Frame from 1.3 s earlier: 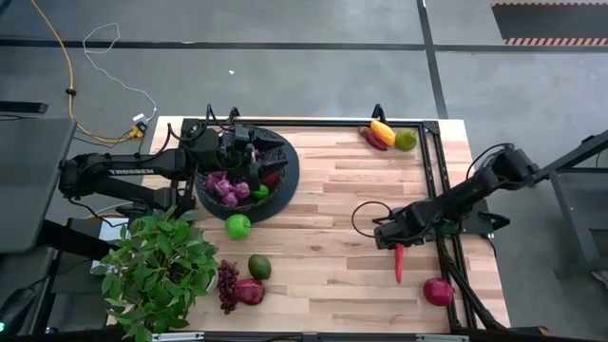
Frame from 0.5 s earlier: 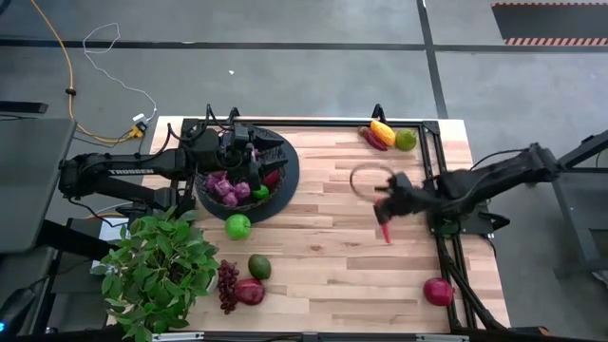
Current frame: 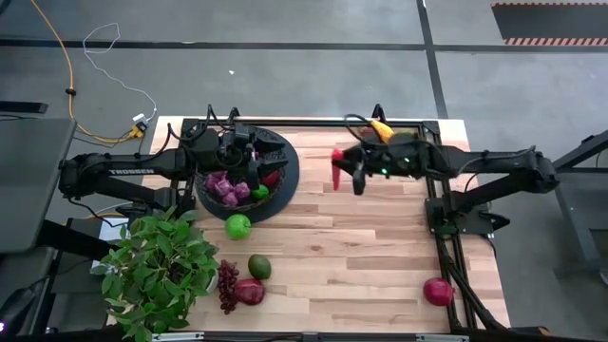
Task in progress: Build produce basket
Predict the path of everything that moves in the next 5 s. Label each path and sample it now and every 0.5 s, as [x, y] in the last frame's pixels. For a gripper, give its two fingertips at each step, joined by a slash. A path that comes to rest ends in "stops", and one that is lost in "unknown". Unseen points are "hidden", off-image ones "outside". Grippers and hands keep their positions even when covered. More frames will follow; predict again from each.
bright red chili pepper: [336, 168] [328, 167] [320, 166] [312, 165] [312, 165] [313, 165] [304, 162] [276, 147] [257, 142] [252, 149] [250, 160]
robot's left gripper: [284, 146]/[287, 162] [284, 146]/[287, 162] [291, 149]/[292, 164] [317, 164]/[318, 180] [317, 162]/[317, 173] [316, 166]/[316, 169] [314, 164]/[315, 167] [273, 138]/[274, 141] [258, 145]/[259, 148] [251, 146]/[253, 148] [251, 161]/[253, 163]
robot's right gripper: [332, 162]/[334, 158] [321, 160]/[322, 156] [316, 156]/[317, 152] [309, 159]/[309, 154] [309, 159]/[309, 155] [309, 160]/[309, 156] [315, 165]/[316, 152] [342, 165]/[348, 149] [353, 173]/[359, 162] stops

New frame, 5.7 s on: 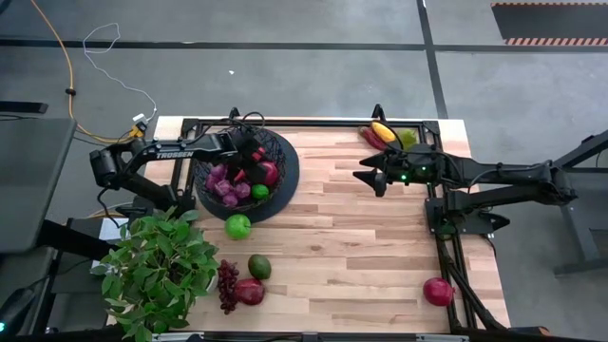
robot's left gripper: [250, 161]/[254, 165] [255, 150]/[265, 159] [265, 111]/[273, 122] [257, 130]/[259, 144] [257, 142]/[258, 157] stops
robot's right gripper: [353, 173]/[359, 163] [352, 169]/[357, 160] [352, 161]/[355, 149] [352, 159]/[356, 145] [352, 159]/[356, 145] [353, 150]/[360, 141] [374, 144]/[389, 137] [367, 145]/[380, 140] [366, 148]/[380, 142] stops

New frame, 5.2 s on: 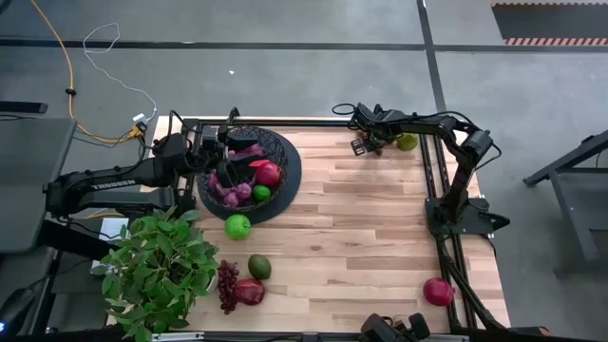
dark red pepper with green top: [372, 140] [363, 130] [346, 143] [344, 150] [336, 151] [316, 160] [306, 164] [306, 165] [306, 169] [306, 170] [294, 160]
robot's left gripper: [257, 142]/[258, 155] [257, 142]/[258, 155] [257, 142]/[258, 155] [259, 144]/[260, 157] [261, 142]/[263, 154] [294, 156]/[295, 171] [303, 155]/[303, 172] [306, 161]/[305, 177] [313, 161]/[312, 177] [313, 166]/[313, 171] [306, 161]/[307, 166]
robot's right gripper: [371, 145]/[375, 144] [364, 136]/[366, 135] [348, 151]/[348, 150] [347, 157]/[347, 156] [345, 157]/[346, 156] [313, 168]/[313, 167] [306, 172]/[305, 171] [306, 174]/[306, 172] [307, 178]/[307, 176] [307, 177]/[307, 176] [319, 173]/[319, 164]

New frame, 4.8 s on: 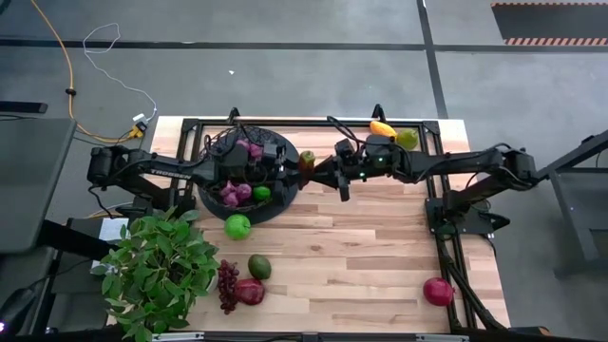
dark red pepper with green top: [306, 169] [277, 147] [255, 159] [250, 156] [245, 154] [245, 161] [246, 167] [244, 172] stops
robot's left gripper: [312, 166]/[313, 171] [286, 146]/[286, 151] [264, 160]/[264, 165] [262, 157]/[262, 161] [248, 147]/[251, 150] [246, 163]/[249, 165] [243, 166]/[248, 171] [243, 155]/[254, 165] [253, 123]/[263, 134] [250, 150]/[252, 163] [250, 149]/[252, 162]
robot's right gripper: [308, 176]/[308, 173] [340, 159]/[343, 146] [360, 154]/[361, 144] stops

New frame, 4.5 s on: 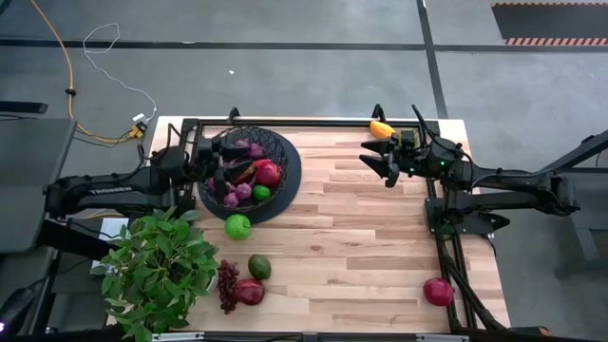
green pear: [406, 140] [406, 140] [406, 140] [406, 140] [406, 140] [406, 140] [406, 140] [403, 139] [385, 129] [358, 140] [341, 166]
robot's left gripper: [250, 150]/[252, 163] [250, 149]/[252, 162] [249, 148]/[252, 161] [249, 148]/[252, 161] [249, 148]/[252, 161] [249, 148]/[252, 161] [249, 148]/[252, 161] [249, 148]/[252, 161] [249, 147]/[251, 159] [257, 142]/[260, 156] [267, 144]/[269, 160]
robot's right gripper: [359, 155]/[361, 145] [359, 155]/[361, 145] [377, 128]/[391, 125] [408, 129]/[422, 133] [414, 129]/[423, 133] [413, 132]/[419, 135] [416, 133]/[417, 134] [416, 133]/[416, 133] [414, 115]/[414, 115] [374, 130]/[374, 130] [346, 159]/[346, 159]

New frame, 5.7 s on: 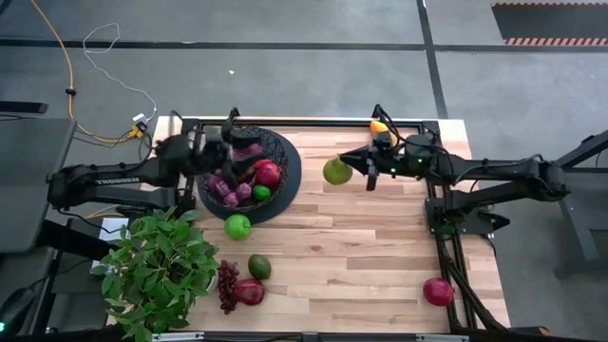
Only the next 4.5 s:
green pear: [337, 171] [293, 164] [273, 179] [257, 191] stops
robot's left gripper: [261, 139]/[263, 153] [245, 129]/[245, 145] [243, 129]/[243, 145] [239, 128]/[239, 145] [247, 134]/[248, 149] [256, 139]/[257, 154] [257, 148]/[257, 148] stops
robot's right gripper: [341, 157]/[341, 157] [290, 152]/[290, 152] [243, 143]/[243, 143] [263, 137]/[263, 137] [327, 153]/[327, 153] [353, 148]/[353, 148] [354, 144]/[354, 143] [357, 138]/[371, 125] [370, 128]/[388, 118] [373, 136]/[388, 123]

